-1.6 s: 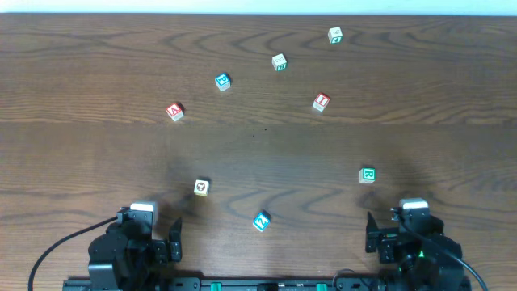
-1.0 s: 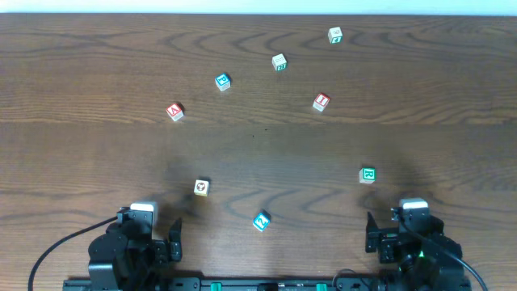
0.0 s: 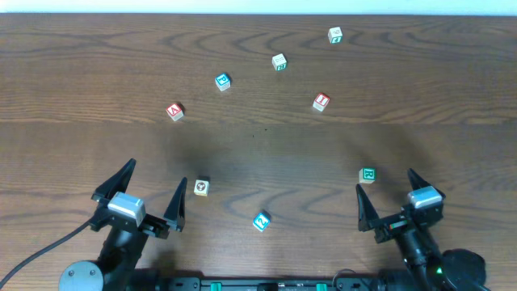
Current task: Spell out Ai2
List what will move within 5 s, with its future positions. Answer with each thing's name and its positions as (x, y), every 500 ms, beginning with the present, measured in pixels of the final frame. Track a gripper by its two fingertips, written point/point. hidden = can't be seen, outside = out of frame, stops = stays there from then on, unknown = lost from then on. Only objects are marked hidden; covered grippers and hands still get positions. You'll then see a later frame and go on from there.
robot's left gripper: (136, 161)/(184, 179) (101, 146)/(163, 166) (103, 122)/(158, 127) (132, 118)/(177, 116) (131, 123)/(169, 105) (142, 117)/(176, 99) (150, 119)/(178, 96) (161, 121)/(187, 96) (166, 118)/(186, 99) (164, 115)/(182, 98) (170, 118)/(182, 106)
robot's right gripper: (359, 186)/(406, 171) (377, 158)/(431, 142) (357, 141)/(399, 136) (348, 137)/(388, 146) (346, 108)/(385, 127) (321, 97)/(361, 108) (320, 108)/(359, 116) (324, 111)/(364, 119) stops

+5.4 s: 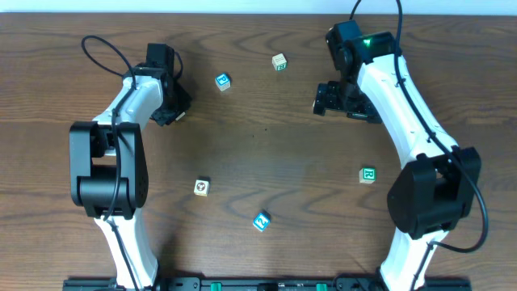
red letter A block: (177, 112) (192, 114) hidden hidden hidden hidden hidden (240, 123) stops
robot's left gripper: (173, 115)/(181, 108) (186, 116)/(196, 113) (216, 119)/(226, 120) (227, 116)/(236, 116) (235, 125)/(244, 125) (235, 124)/(244, 124) (235, 124)/(245, 123) (233, 124)/(246, 123) (225, 121)/(247, 120) (232, 96)/(257, 96) (215, 74)/(256, 77)
robot's right gripper: (326, 114)/(366, 121) (326, 114)/(366, 121) (327, 116)/(367, 122) (328, 117)/(368, 123) (328, 119)/(369, 125) (328, 119)/(369, 125) (328, 119)/(369, 125) (328, 119)/(369, 125) (325, 108)/(365, 115) (320, 90)/(359, 98) (313, 82)/(346, 100)

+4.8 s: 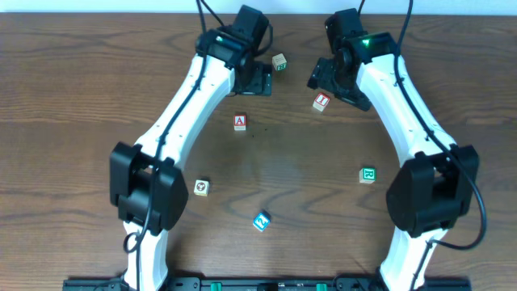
red letter I block: (321, 102) (321, 102) (321, 102) (321, 102) (321, 102) (315, 106) (295, 117) (280, 124) (271, 126) stops
robot's left gripper: (224, 85)/(261, 87) (204, 67)/(247, 70) (203, 68)/(246, 72) (203, 68)/(245, 72) (203, 68)/(245, 72) (203, 68)/(245, 72) (193, 71)/(236, 76) (137, 65)/(188, 62) (132, 68)/(182, 63) stops
robot's right gripper: (321, 85)/(357, 101) (308, 80)/(339, 100) (307, 89)/(336, 108) (309, 98)/(331, 111) (316, 100)/(327, 106) (316, 105)/(324, 108) (288, 120)/(296, 121) (278, 127)/(286, 127) (267, 129)/(276, 129) (264, 128)/(273, 128) (260, 126)/(278, 126)

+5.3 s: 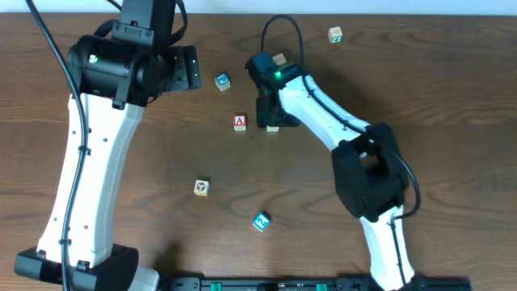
robot's left gripper: (137, 72)/(186, 68) (136, 81)/(185, 77) (159, 103)/(202, 100) (161, 100)/(204, 97) (161, 100)/(204, 97) (161, 100)/(204, 97) (161, 101)/(203, 98) (161, 102)/(203, 99) (160, 107)/(202, 104) (179, 125)/(216, 121) (216, 123)/(249, 128)
robot's right gripper: (268, 123)/(286, 123) (281, 100)/(305, 101) (285, 110)/(305, 110) (285, 117)/(304, 116) (285, 117)/(304, 116) (285, 117)/(303, 116) (280, 118)/(299, 117) (285, 119)/(305, 117) (338, 102)/(371, 107) (370, 85)/(414, 97) (373, 92)/(421, 105)

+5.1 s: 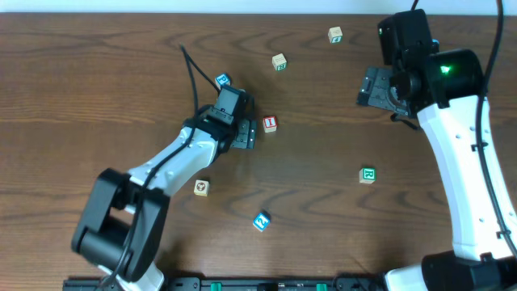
robot's left gripper: (218, 126)/(248, 131) (224, 123)/(249, 127) (227, 122)/(246, 124) (229, 122)/(245, 123) (233, 122)/(242, 123) (241, 126)/(249, 126) (243, 130)/(256, 131) (243, 133)/(257, 133) (226, 136)/(237, 136) (222, 136)/(232, 136) (230, 130)/(240, 129)

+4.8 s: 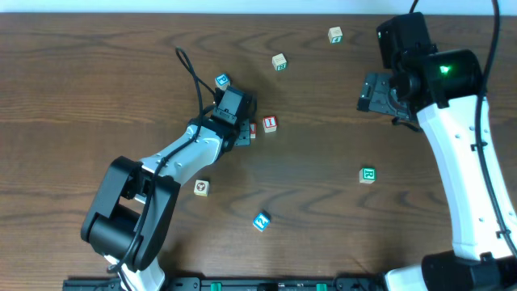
robot's left gripper: (228, 130)/(238, 130) (233, 130)/(243, 130) (236, 128)/(245, 127) (240, 128)/(248, 127) (236, 140)/(243, 139) (244, 139)/(252, 138) (245, 137)/(253, 136) (236, 142)/(243, 141) (235, 127)/(242, 126) (240, 126)/(247, 125) (243, 126)/(250, 126)

